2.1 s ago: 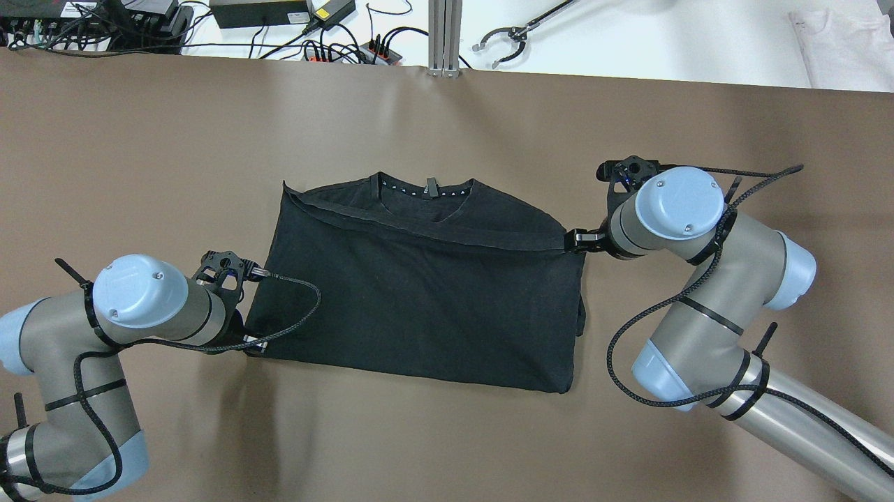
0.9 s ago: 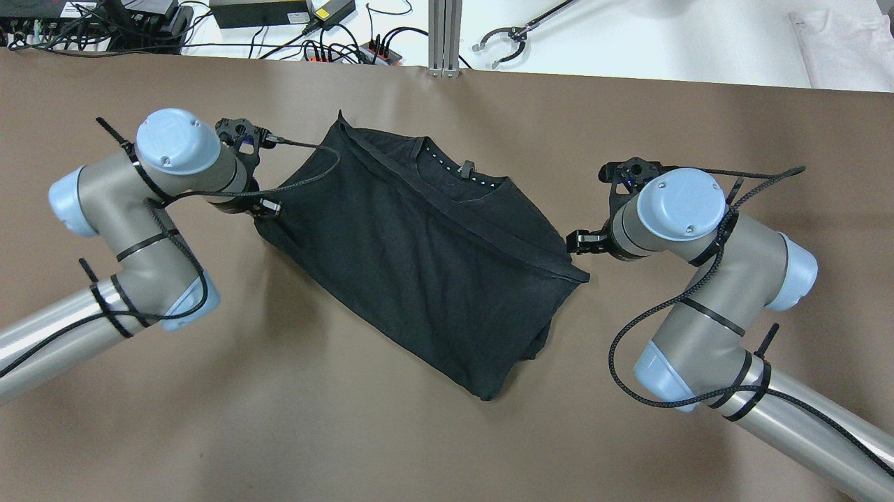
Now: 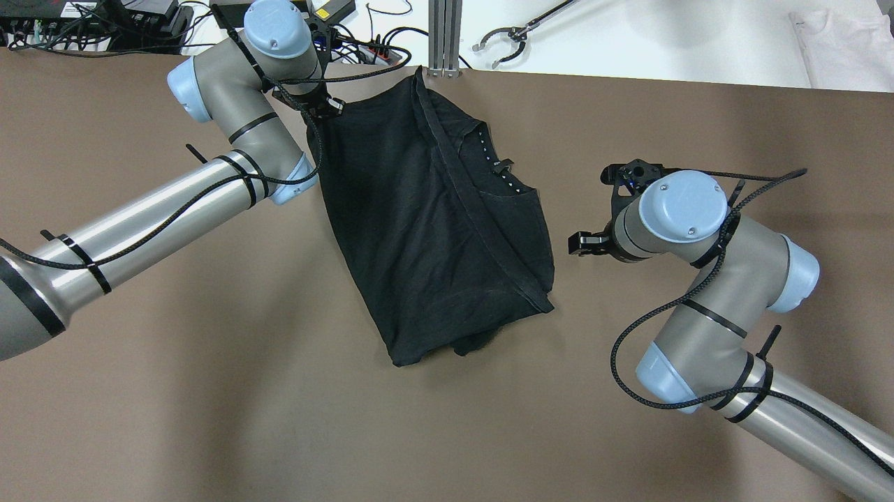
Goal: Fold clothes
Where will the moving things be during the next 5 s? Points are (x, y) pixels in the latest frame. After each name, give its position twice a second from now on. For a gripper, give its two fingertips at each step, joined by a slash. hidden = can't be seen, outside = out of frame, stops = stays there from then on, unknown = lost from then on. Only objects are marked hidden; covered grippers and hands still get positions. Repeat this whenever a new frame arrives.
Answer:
black T-shirt: (430, 216) (428, 214) (426, 213) (426, 213) (426, 213) (426, 219) (425, 242) (424, 264) (422, 279) stops
robot's left gripper: (318, 117)/(320, 118) (275, 87)/(295, 95) (247, 89)/(289, 106) (244, 93)/(286, 109) (241, 95)/(283, 112) (241, 96)/(283, 112) (241, 95)/(283, 112) (241, 95)/(283, 112) (241, 96)/(283, 112) (240, 97)/(282, 114) (239, 106)/(280, 121)
robot's right gripper: (582, 251)/(630, 251) (574, 254)/(622, 258) (540, 277)/(583, 294) (515, 280)/(551, 305) (511, 284)/(539, 305) (524, 294)/(532, 299) (519, 303)/(521, 304) (491, 362)/(493, 363) (482, 397)/(484, 398) (480, 381)/(508, 389) (490, 326)/(541, 330)

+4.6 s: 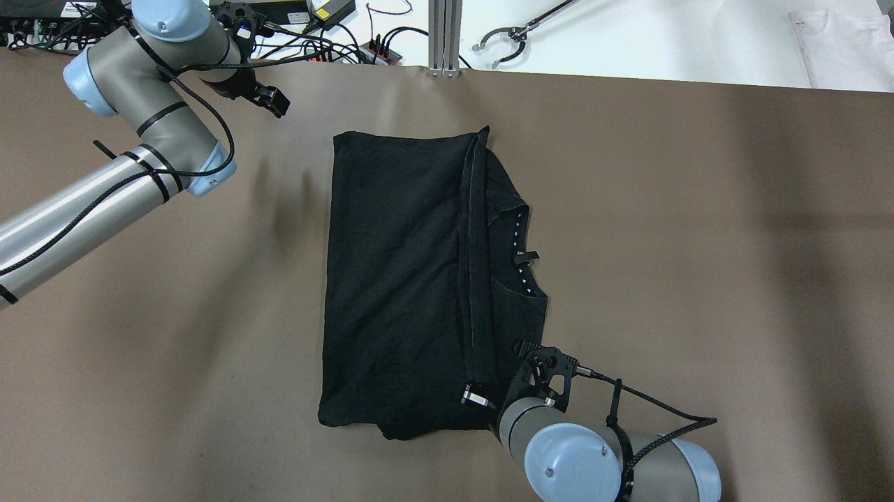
robot's left gripper: (239, 98)/(281, 114) (239, 107)/(280, 123) (240, 111)/(282, 126) (241, 112)/(282, 127) stops
robot's right gripper: (481, 366)/(517, 374) (489, 318)/(540, 321) (470, 290)/(518, 288) (468, 287)/(515, 283) (517, 275)/(563, 266) (525, 267)/(575, 259) (465, 318)/(515, 309) (456, 372)/(496, 355) (466, 384)/(494, 367) (475, 380)/(490, 370) (488, 379)/(494, 375)

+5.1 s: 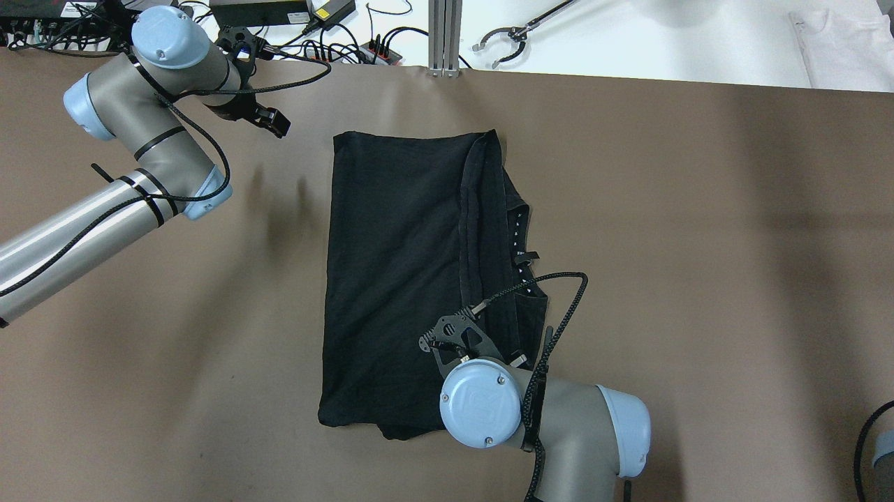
black T-shirt: (423, 284) (423, 284) (423, 284) (423, 284) (423, 284) (423, 284) (423, 284) (423, 284) (433, 290) (441, 296) (443, 297)
robot's right gripper: (490, 378)/(493, 376) (511, 381)/(511, 381) (481, 384)/(496, 374) (473, 392)/(502, 373) (480, 395)/(502, 379) (481, 399)/(500, 386) (489, 392)/(489, 392) (491, 388)/(491, 388) (535, 399)/(535, 399) (523, 417)/(535, 413) (487, 361)/(537, 347)

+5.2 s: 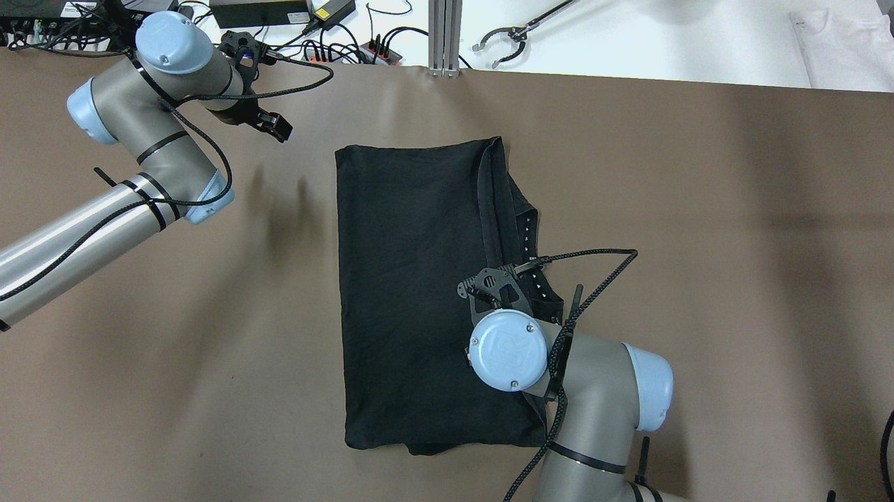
robot's left gripper: (244, 122)/(285, 138) (244, 122)/(285, 138) (244, 122)/(286, 137) (244, 122)/(285, 138) (244, 122)/(285, 138) (245, 122)/(286, 137) (245, 122)/(286, 137) (245, 122)/(286, 137) (245, 122)/(286, 137) (244, 122)/(286, 137) (272, 155)/(315, 162)
robot's right gripper: (490, 349)/(538, 333) (500, 352)/(544, 332) (504, 352)/(547, 331) (538, 326)/(581, 305) (556, 306)/(599, 285) (489, 269)/(534, 251) (457, 238)/(500, 223) (477, 229)/(518, 212) (493, 225)/(533, 207) (557, 198)/(598, 179) (552, 190)/(598, 177)

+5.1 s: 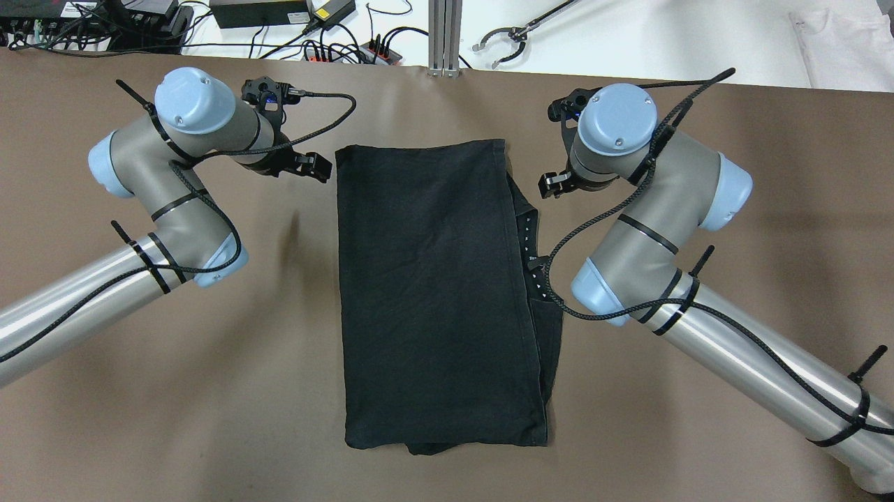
black T-shirt: (443, 297) (443, 297) (440, 297) (427, 294) (404, 282) (392, 279) stops
robot's left gripper: (282, 171)/(325, 176) (325, 250)/(368, 246) (347, 274)/(375, 272) (358, 266)/(361, 266) (338, 239)/(340, 239) (312, 225)/(325, 225) (238, 236)/(282, 236) (232, 300)/(279, 288) (253, 358)/(293, 334) (256, 391)/(294, 364) (264, 390)/(298, 365)
robot's right gripper: (556, 193)/(603, 180) (564, 199)/(612, 187) (565, 202)/(612, 189) (566, 203)/(613, 191) (567, 209)/(615, 197) (555, 214)/(602, 204) (499, 254)/(547, 261) (467, 311)/(511, 336) (460, 337)/(499, 371) stops

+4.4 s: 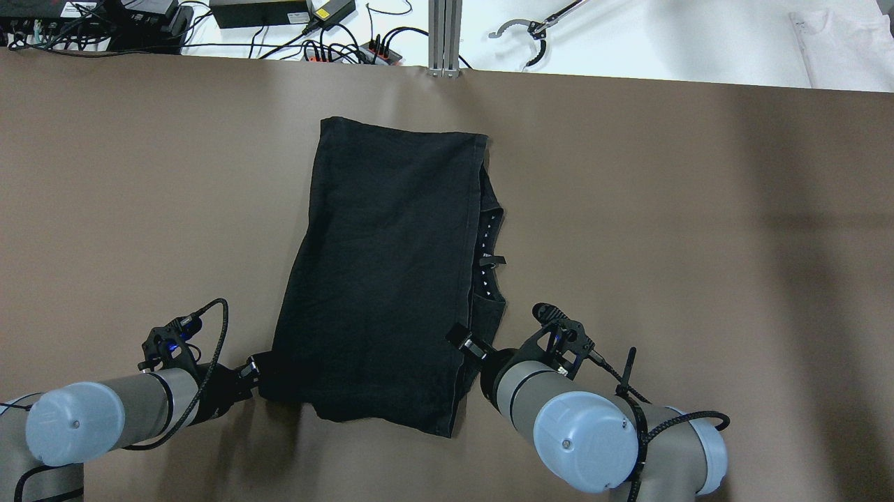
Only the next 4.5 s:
robot's left gripper: (254, 387)/(292, 361) (264, 391)/(297, 366) (274, 383)/(295, 368) (278, 381)/(291, 371) (275, 383)/(292, 372) (281, 382)/(287, 378) stops
robot's right gripper: (459, 337)/(498, 372) (460, 337)/(499, 371) (463, 338)/(502, 372) (465, 338)/(504, 372) (466, 339)/(505, 373) (468, 340)/(506, 374) (466, 354)/(501, 386) (448, 355)/(478, 391) (442, 363)/(473, 398) (439, 370)/(467, 401)

